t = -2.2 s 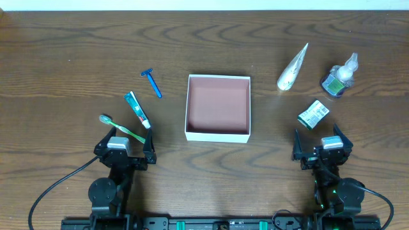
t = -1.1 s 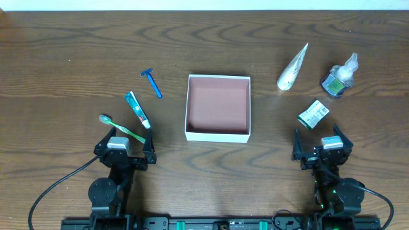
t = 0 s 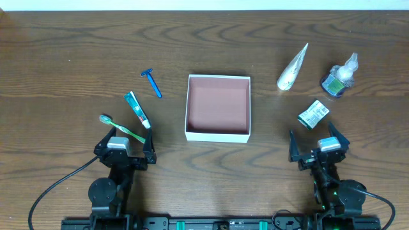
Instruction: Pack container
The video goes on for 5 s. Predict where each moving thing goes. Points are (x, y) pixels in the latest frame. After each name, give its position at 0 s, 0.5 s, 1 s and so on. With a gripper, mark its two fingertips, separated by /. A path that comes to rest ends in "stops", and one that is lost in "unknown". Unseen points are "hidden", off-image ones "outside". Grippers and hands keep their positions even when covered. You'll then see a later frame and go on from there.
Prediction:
robot's right gripper: (292, 131)/(328, 123) (294, 111)/(332, 98) (283, 98)/(312, 81) (278, 99)/(302, 79) (281, 81)/(316, 81) (267, 62)/(302, 68) (280, 55)/(315, 64) (313, 60)/(349, 76) (316, 66)/(351, 77) (302, 72)/(334, 79) (313, 72)/(345, 84)

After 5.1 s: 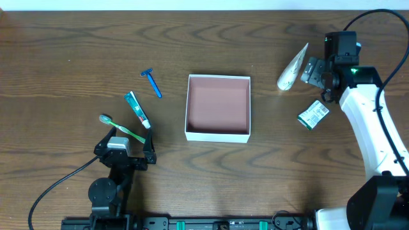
clear soap pump bottle: (339, 77) (339, 77) (339, 77) (339, 77) (339, 79) (339, 85) (339, 80) (319, 88) (262, 82) (213, 76) (206, 79)
robot's right gripper: (315, 71)/(347, 83) (330, 61)/(362, 75) (337, 64)/(367, 77) (335, 66)/(359, 75) (345, 65)/(355, 68) (347, 66)/(353, 68) (348, 59)/(354, 61) (329, 69)/(336, 70) (240, 56)/(248, 56) (210, 51)/(216, 50) (203, 59)/(208, 58)

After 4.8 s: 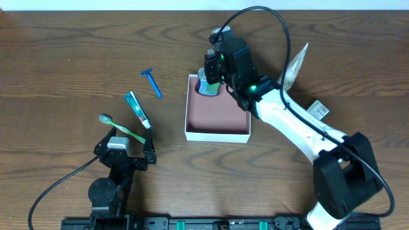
clear soap pump bottle: (209, 77) (202, 81) stops
white lotion tube: (292, 69) (292, 69) (292, 69) (292, 69) (292, 69) (292, 69) (292, 69) (292, 69) (293, 70) (295, 73) (284, 47)
robot's right gripper: (207, 56)/(212, 54) (198, 60)/(203, 58) (192, 62)/(203, 58) (185, 61)/(204, 54) (181, 46)/(209, 36) (251, 43)/(285, 45) (291, 48)/(323, 57) (294, 55)/(315, 62) (302, 59)/(303, 59) (302, 59)/(302, 59) (293, 37)/(293, 37)

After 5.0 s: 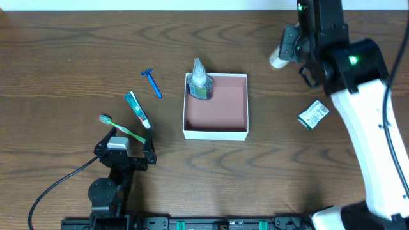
white lotion tube: (288, 47) (246, 58) (222, 71) (220, 74) stops
robot's right gripper: (296, 37)/(296, 37) (242, 47)/(242, 47) (225, 55)/(225, 55) (220, 59)/(220, 59) (210, 57)/(226, 56) (212, 56)/(234, 54) (265, 79)/(284, 80) (254, 107)/(271, 107) (254, 111)/(269, 112) (253, 120)/(268, 120) (248, 124)/(263, 123)

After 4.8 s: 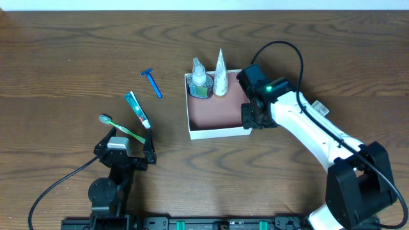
robot's right gripper: (250, 123)/(264, 122) (244, 124)/(258, 123) (238, 124)/(252, 124) (237, 123)/(250, 122) (233, 125)/(246, 124) (237, 124)/(250, 124) (245, 125)/(258, 124) (248, 124)/(262, 123) (243, 117)/(259, 115) (279, 90)/(306, 97) (305, 104)/(327, 119)

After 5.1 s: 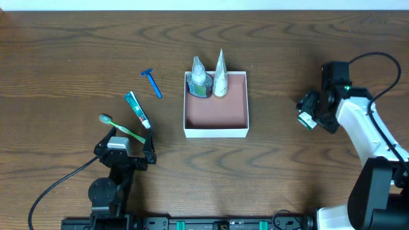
green and white soap pack: (313, 115) (313, 115) (313, 115) (309, 115) (289, 105) (257, 101) (218, 105) (204, 104) (204, 108) stops
robot's right gripper: (305, 108)/(325, 123) (308, 107)/(326, 123) (310, 106)/(324, 118) (306, 107)/(318, 116) (286, 98)/(297, 105) (253, 89)/(263, 91) (210, 104)/(223, 102) (200, 101)/(214, 98) (194, 103)/(213, 98) (178, 113)/(197, 105) (216, 79)/(254, 69)

